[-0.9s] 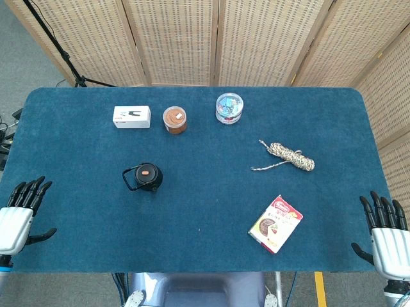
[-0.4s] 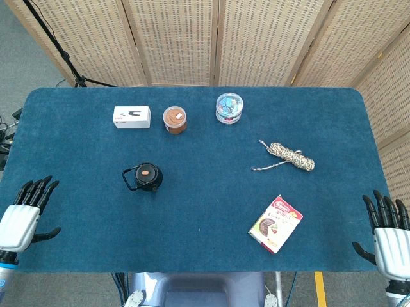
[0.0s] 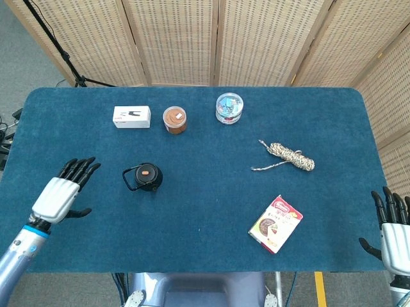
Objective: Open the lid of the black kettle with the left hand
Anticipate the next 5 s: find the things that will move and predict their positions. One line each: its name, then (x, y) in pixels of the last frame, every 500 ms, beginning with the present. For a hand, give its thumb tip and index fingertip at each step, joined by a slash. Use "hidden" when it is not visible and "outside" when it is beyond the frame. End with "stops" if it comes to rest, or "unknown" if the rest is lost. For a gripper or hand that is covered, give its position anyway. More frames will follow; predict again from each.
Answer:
black kettle lid with orange knob: (146, 173) (146, 173) (146, 173) (146, 173) (146, 173) (146, 173) (145, 172) (137, 165) (124, 162) (120, 167) (122, 170)
left robot hand: (91, 210)/(100, 164) (121, 185)/(131, 162) (134, 179)/(141, 165) (140, 178)/(144, 168) (142, 177)/(145, 170) (143, 176)/(146, 170) (143, 174)/(146, 168) (135, 167)/(138, 161) (122, 165)/(124, 159) (118, 169)/(121, 153) (110, 177)/(112, 145)
right robot hand: (360, 239)/(372, 191) (363, 237)/(377, 190) (365, 236)/(379, 189) (366, 235)/(381, 188) (366, 235)/(381, 189) (367, 235)/(382, 188) (367, 235)/(382, 188) (366, 236)/(382, 189) (366, 237)/(381, 189) stops

